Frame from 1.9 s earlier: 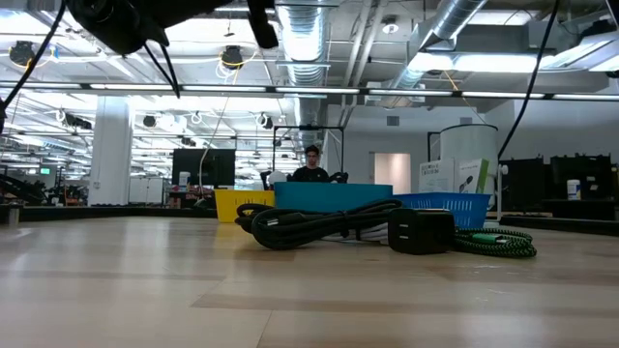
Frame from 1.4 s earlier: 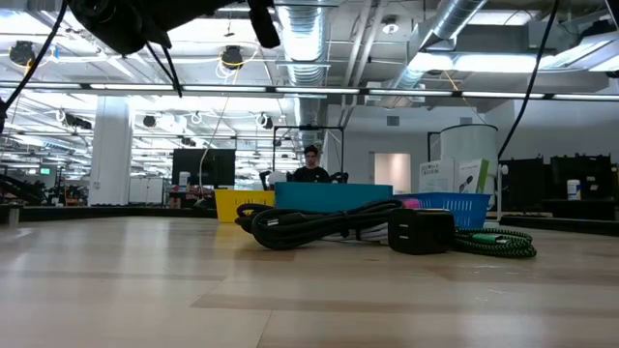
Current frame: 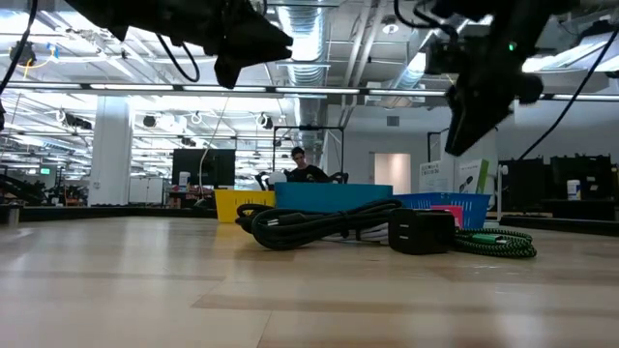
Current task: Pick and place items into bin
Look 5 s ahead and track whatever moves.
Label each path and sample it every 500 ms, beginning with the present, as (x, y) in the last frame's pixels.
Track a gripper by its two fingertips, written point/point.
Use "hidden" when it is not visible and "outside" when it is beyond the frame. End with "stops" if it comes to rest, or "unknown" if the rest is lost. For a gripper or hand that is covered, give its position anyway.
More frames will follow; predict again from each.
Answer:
pink charger: (446, 218) (446, 218) (446, 218) (446, 218) (446, 218) (446, 218) hidden (446, 218) (429, 210) (394, 165) (369, 83)
robot's left gripper: (291, 54)/(292, 45) (285, 72)/(287, 64) (285, 73)/(287, 65) (284, 73)/(286, 66) (284, 73)/(286, 66) (284, 73)/(286, 66) (284, 73)/(286, 66) (284, 74)/(286, 66) (282, 79)/(284, 71) (285, 73)/(288, 66) (287, 70)/(287, 69)
robot's right gripper: (452, 156)/(446, 154) (448, 159)/(460, 155) (457, 174)/(478, 178) (449, 215)/(472, 209) (447, 220)/(471, 214) (438, 227)/(462, 219) (433, 226)/(456, 218) (439, 225)/(452, 220) (426, 221)/(437, 216) (388, 182)/(395, 176) (361, 78)/(364, 80)

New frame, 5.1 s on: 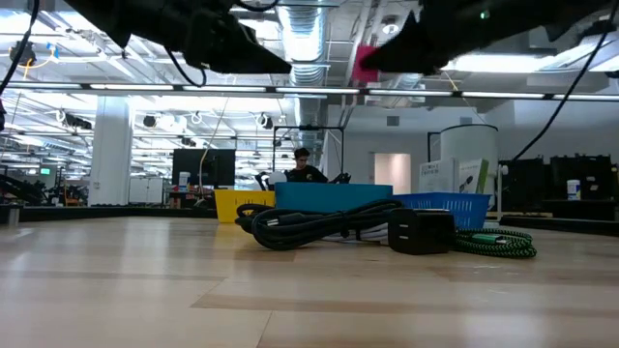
pink charger: (366, 64) (368, 38) (367, 35) (367, 33) (366, 30) (366, 25) (366, 21) (366, 20) stops
robot's left gripper: (290, 70)/(288, 70) (317, 78)/(318, 80) (329, 78)/(333, 85) (344, 40)/(347, 54) (346, 31)/(347, 50) (343, 33)/(343, 55) (349, 22)/(346, 49) (350, 16)/(347, 42) (340, 38)/(348, 45) (344, 51)/(351, 49) (353, 40)/(360, 31)
robot's right gripper: (361, 62)/(364, 65) (363, 36)/(364, 43) (363, 34)/(363, 41) (363, 31)/(363, 38) (363, 31)/(363, 38) (362, 22)/(361, 30) (362, 17)/(361, 27) stops

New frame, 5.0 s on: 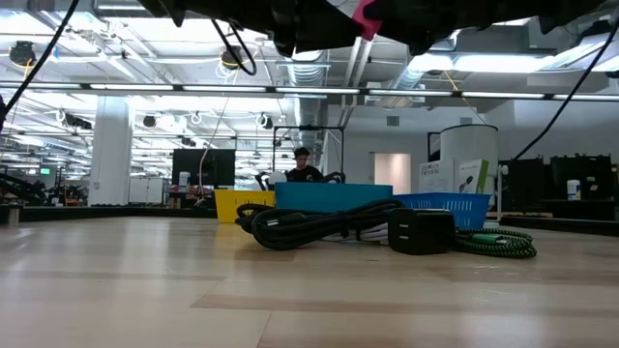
pink charger: (368, 16) (368, 16) (368, 15) (368, 12) (368, 8) (369, 7) (369, 7) (369, 7) (369, 6) (367, 2) (319, 54)
robot's left gripper: (353, 40)/(360, 31) (357, 37)/(361, 23) (360, 27)/(364, 13) (361, 21)/(365, 7) (362, 12)/outside (363, 10)/outside (362, 13)/(366, 3) (361, 15)/(365, 6) (361, 16)/(365, 7) (361, 6)/outside (316, 54)/(323, 54)
robot's right gripper: (364, 14)/(361, 25) (364, 14)/(361, 25) (365, 13)/(361, 24) (365, 11)/(361, 22) (364, 8)/(361, 19) (365, 8)/(361, 20) (365, 9)/(361, 21) (365, 9)/(360, 22) (366, 6)/(361, 21) (373, 18)/(366, 34) (390, 69)/(381, 79)

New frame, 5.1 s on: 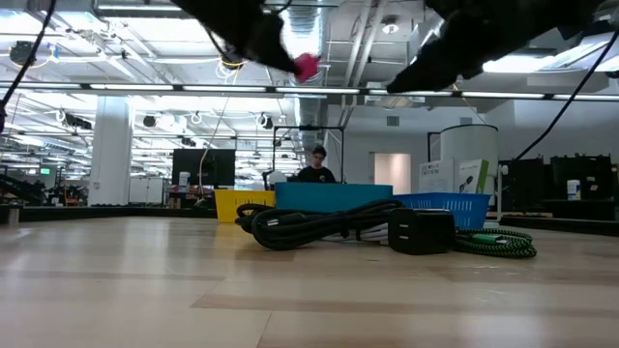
pink charger: (307, 67) (252, 129) (253, 155) (253, 169) hidden hidden hidden hidden hidden hidden hidden
robot's left gripper: (294, 70)/(300, 72) (240, 127)/(243, 129) (236, 168)/(238, 172) (244, 164)/(247, 169) (242, 163)/(245, 169) (239, 153)/(245, 155) (273, 51)/(280, 44) (268, 33)/(276, 21) (258, 39)/(264, 23) stops
robot's right gripper: (396, 79)/(386, 89) (399, 85)/(392, 99) (400, 89)/(394, 105) (400, 98)/(394, 112) (394, 128)/(389, 137) (406, 122)/(395, 134) (462, 135)/(434, 146) (488, 157)/(446, 165) (456, 189)/(408, 186) (457, 212)/(408, 211) (458, 211)/(408, 211)

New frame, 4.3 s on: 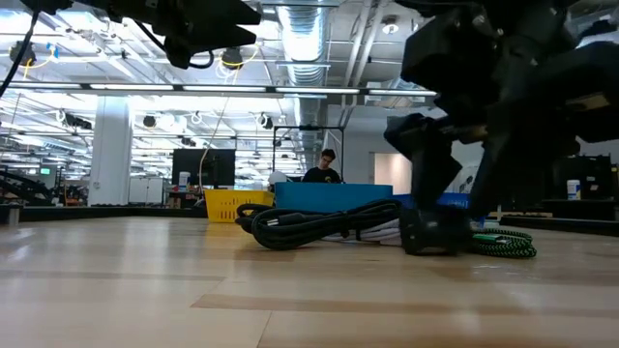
black charger: (433, 230) (432, 231) (431, 233) (429, 234) (407, 233) (409, 234) (406, 228) (386, 183) (365, 138) (346, 98) (328, 71)
robot's left gripper: (256, 38)/(261, 22) (256, 37)/(261, 20) (256, 37)/(261, 20) (258, 34)/(261, 16) (258, 34)/(261, 17) (258, 34)/(261, 17) (258, 34)/(261, 17) (257, 38)/(261, 21) (261, 48)/(266, 35) (259, 71)/(264, 61) (278, 97)/(282, 88)
robot's right gripper: (464, 213)/(412, 211) (457, 211)/(408, 211) (466, 219)/(413, 219) (460, 233)/(419, 232) (450, 233)/(430, 232) (445, 232)/(434, 232) (443, 231)/(434, 231) (430, 199)/(422, 199) (398, 140)/(392, 140) (375, 92)/(370, 93) (352, 61)/(349, 62)

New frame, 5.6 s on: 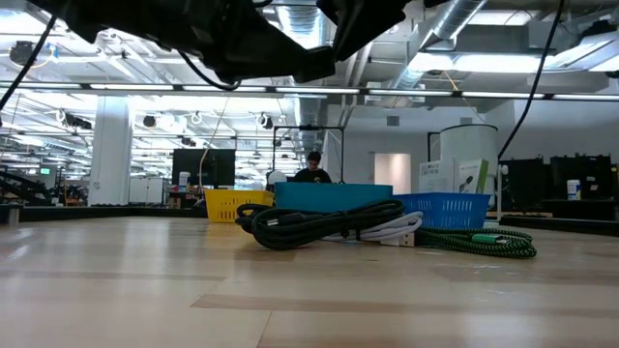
black charger: (313, 64) (305, 60) (301, 62) (290, 71) (274, 84) (252, 139) (249, 156) hidden hidden hidden hidden
robot's left gripper: (301, 69)/(307, 58) (306, 76)/(312, 65) (307, 78)/(311, 71) (307, 78)/(311, 72) (276, 90)/(285, 92) (250, 144)/(259, 147) (244, 163)/(252, 162) (238, 167)/(249, 166) (246, 167)/(257, 165) (255, 164)/(267, 162) (236, 114)/(248, 108)
robot's right gripper: (337, 57)/(334, 58) (328, 50)/(325, 51) (328, 50)/(324, 51) (341, 29)/(336, 30) (414, 28)/(409, 30) (447, 51)/(443, 54) (444, 57)/(441, 59) (442, 57)/(439, 59) (441, 49)/(438, 52) (405, 82)/(400, 84) (358, 93)/(354, 95)

